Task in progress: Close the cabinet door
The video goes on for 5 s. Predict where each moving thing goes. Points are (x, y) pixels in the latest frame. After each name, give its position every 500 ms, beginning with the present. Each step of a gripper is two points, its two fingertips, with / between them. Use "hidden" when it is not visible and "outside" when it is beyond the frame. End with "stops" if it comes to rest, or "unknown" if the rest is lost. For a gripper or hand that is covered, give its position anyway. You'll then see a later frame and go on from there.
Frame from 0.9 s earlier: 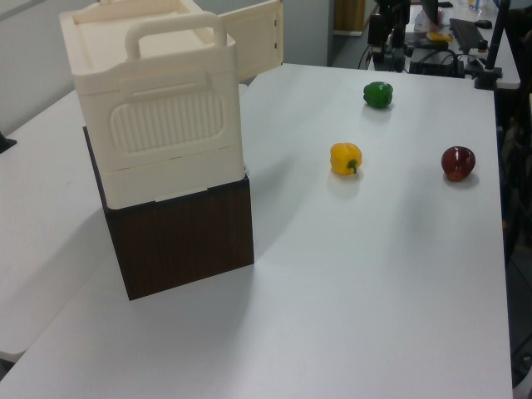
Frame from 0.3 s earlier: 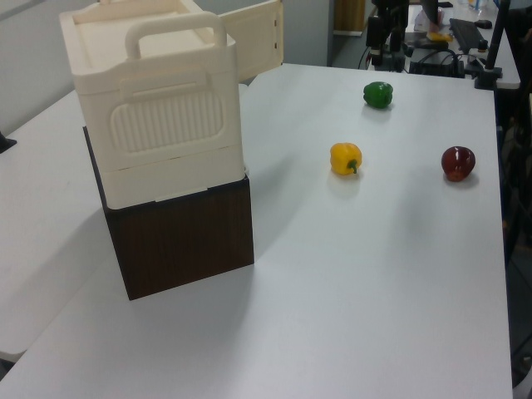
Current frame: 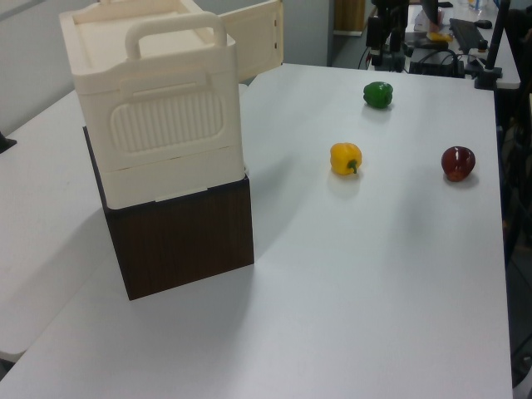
cream plastic cabinet door: (244, 47) (244, 47) (244, 47) (244, 47) (244, 47) (244, 47) (248, 49) (256, 54) (259, 60) (247, 74) (226, 84)
gripper: (394, 52)/(377, 66) (388, 62)/(382, 68) (353, 54)/(353, 54) (303, 11)/(303, 11) (280, 3)/(279, 3) (275, 17)/(275, 17) (272, 39)/(272, 38) (279, 65)/(278, 65) (278, 87)/(277, 86) (264, 104)/(262, 103) (254, 117)/(252, 117)

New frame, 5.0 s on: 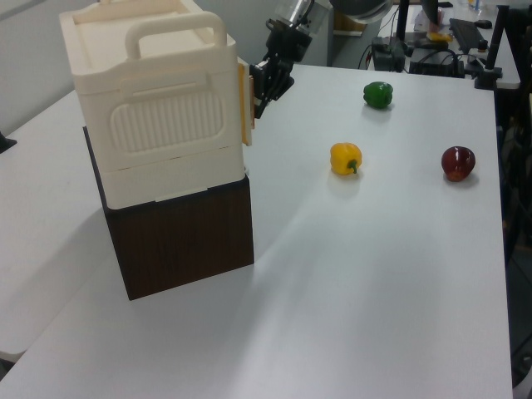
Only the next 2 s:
gripper: (254, 117)/(252, 117) (238, 121)/(236, 120) (228, 120)/(226, 120) (231, 120)/(229, 120) (299, 110)/(298, 110)

